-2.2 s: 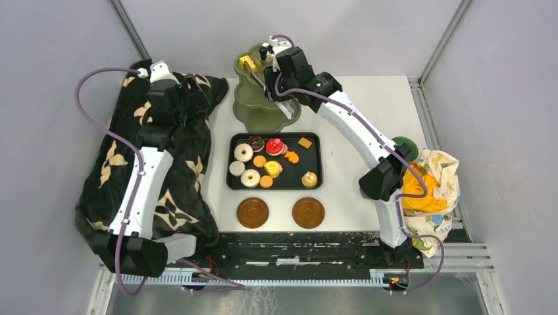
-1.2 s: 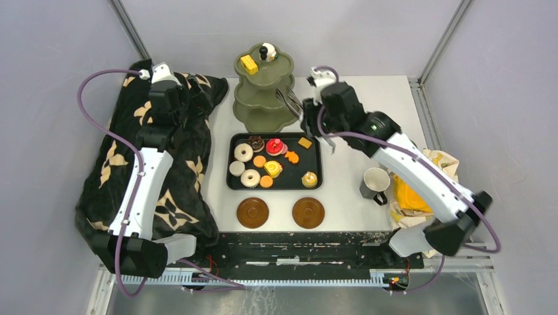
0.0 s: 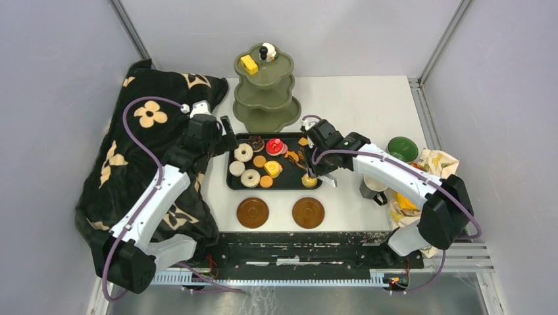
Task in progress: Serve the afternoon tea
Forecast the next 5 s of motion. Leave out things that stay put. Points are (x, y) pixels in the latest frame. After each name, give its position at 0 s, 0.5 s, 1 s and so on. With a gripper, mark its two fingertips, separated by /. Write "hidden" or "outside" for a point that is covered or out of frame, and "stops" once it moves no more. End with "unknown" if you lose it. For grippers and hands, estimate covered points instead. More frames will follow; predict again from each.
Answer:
metal tongs: (314, 170) (314, 170) (316, 166) (316, 138) (309, 100) (304, 85) (300, 85) (300, 84) (312, 90) (326, 122) (318, 155)
orange fish-shaped pastry: (292, 157) (294, 155) (295, 148) (289, 114) (281, 70) (283, 60) (280, 60) stops
robot's left gripper: (210, 146)/(235, 138) (213, 146)/(237, 138) (213, 145)/(237, 137) (211, 141)/(236, 133) (209, 136)/(234, 127) (207, 134)/(231, 126) (206, 135)/(231, 126) (207, 136)/(231, 127) (206, 137)/(230, 128) (200, 140)/(225, 131) (204, 147)/(228, 139)
robot's right gripper: (310, 174)/(319, 171) (312, 176)/(320, 172) (316, 173)/(322, 170) (313, 144)/(321, 141) (296, 97)/(304, 94) (300, 88)/(307, 86) (295, 89)/(303, 86) (292, 88)/(303, 85) (301, 76)/(314, 73) (325, 134)/(335, 131) (312, 160)/(321, 158)

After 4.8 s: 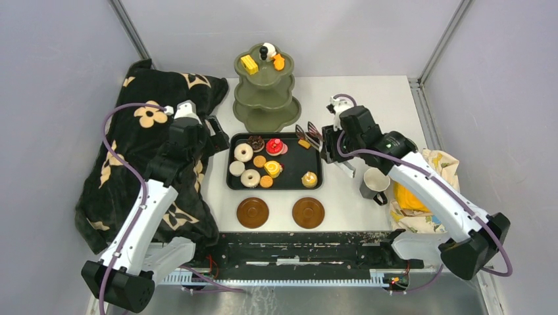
metal tongs: (329, 151) (306, 158) (298, 158) (299, 155) (304, 145) (307, 133) (299, 101) (295, 91) (298, 89) (302, 87) (307, 89)
red iced donut: (275, 147) (275, 147) (273, 147) (272, 145) (271, 131) (269, 115) (262, 77) (266, 71) stops
robot's right gripper: (321, 154)/(331, 151) (302, 161)/(311, 160) (295, 161)/(303, 160) (296, 158)/(303, 158) (302, 161)/(309, 160) (304, 138)/(310, 137) (295, 98)/(302, 96) (292, 95)/(299, 94) (290, 93)/(297, 93) (291, 89)/(301, 89) (304, 93)/(308, 92)

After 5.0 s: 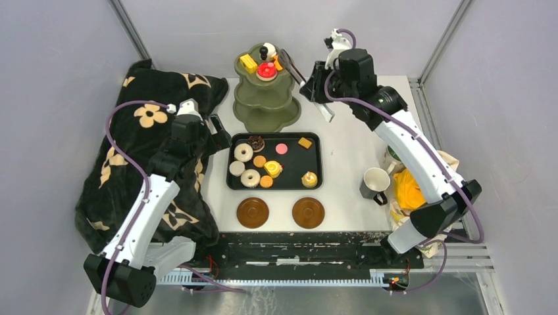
metal tongs: (306, 85) (329, 146) (315, 168) (309, 165) (305, 165) (301, 165) (302, 162) (301, 152) (296, 142) (299, 128) (292, 122)
pink macaron: (282, 149) (282, 149) (282, 149) (281, 148) (280, 148) (279, 147) (282, 142) (280, 131) (278, 122) (288, 111) hidden
robot's right gripper: (303, 89)/(307, 89) (328, 153)/(331, 153) (309, 172)/(314, 171) (300, 168)/(309, 164) (300, 169)/(309, 165) (298, 170)/(304, 166) (300, 165)/(307, 161) (298, 155)/(305, 151) (293, 145)/(300, 142) (296, 130)/(303, 129) (287, 122)/(293, 121)

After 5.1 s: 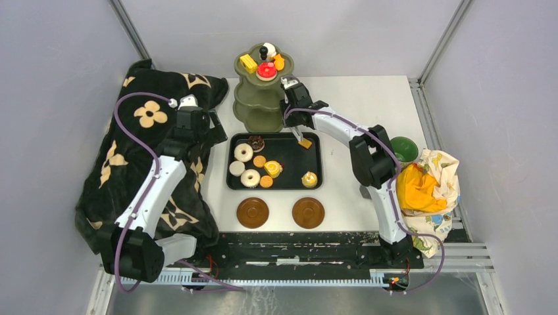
metal tongs: (291, 121) (289, 117) (292, 122) (306, 126) (318, 137) (324, 154) (325, 155) (324, 155) (318, 157) (313, 160) (308, 165)
robot's right gripper: (286, 122)/(292, 120) (283, 117)/(290, 115) (285, 122)/(294, 120) (293, 126)/(302, 124) (315, 141)/(323, 139) (320, 159)/(328, 156) (321, 157)/(329, 153) (321, 159)/(330, 155) (310, 164)/(318, 160) (309, 161)/(319, 157) (307, 168)/(316, 165)

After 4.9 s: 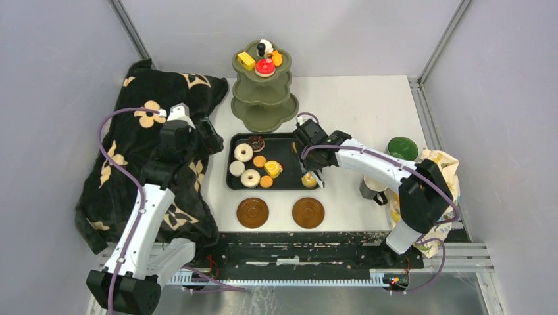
metal tongs: (308, 165) (310, 164) (314, 163) (300, 161) (285, 152) (270, 141) (261, 133) (257, 129) (256, 129) (259, 131) (271, 139)
rectangular orange biscuit: (297, 147) hidden (299, 144) (281, 143) (267, 133) (255, 120) (249, 111) (248, 107) stops
robot's left gripper: (197, 147)/(221, 139) (197, 148)/(221, 139) (206, 154)/(229, 146) (209, 162)/(231, 153) (207, 159)/(229, 151) (204, 157)/(227, 150) (206, 160)/(229, 153) stops
robot's right gripper: (305, 168)/(316, 165) (309, 165)/(316, 164) (310, 166)/(317, 164) (299, 166)/(306, 164) (274, 150)/(281, 148) (263, 144)/(269, 141) (257, 135)/(264, 133) (254, 129)/(261, 128) (252, 128)/(258, 126) (255, 130)/(263, 128) (260, 135)/(269, 132)

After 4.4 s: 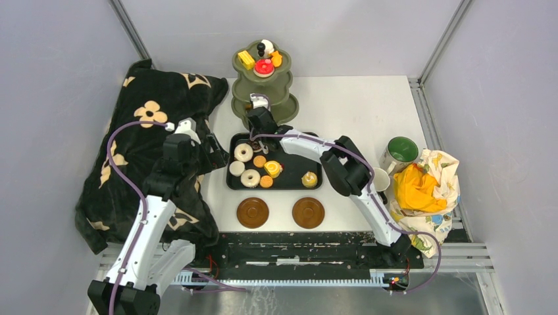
metal tongs: (257, 130) (269, 138) (281, 146) (286, 155) (278, 164) (271, 169) (271, 166) (272, 164) (277, 162) (289, 155) (283, 155)
robot's right gripper: (254, 130)/(262, 128) (259, 134)/(268, 131) (274, 149)/(282, 146) (279, 163)/(287, 160) (274, 172)/(282, 170) (269, 172)/(276, 171) (270, 171)/(273, 171) (269, 167)/(277, 166) (270, 162)/(278, 163) (284, 156)/(293, 157) (278, 160)/(287, 161)

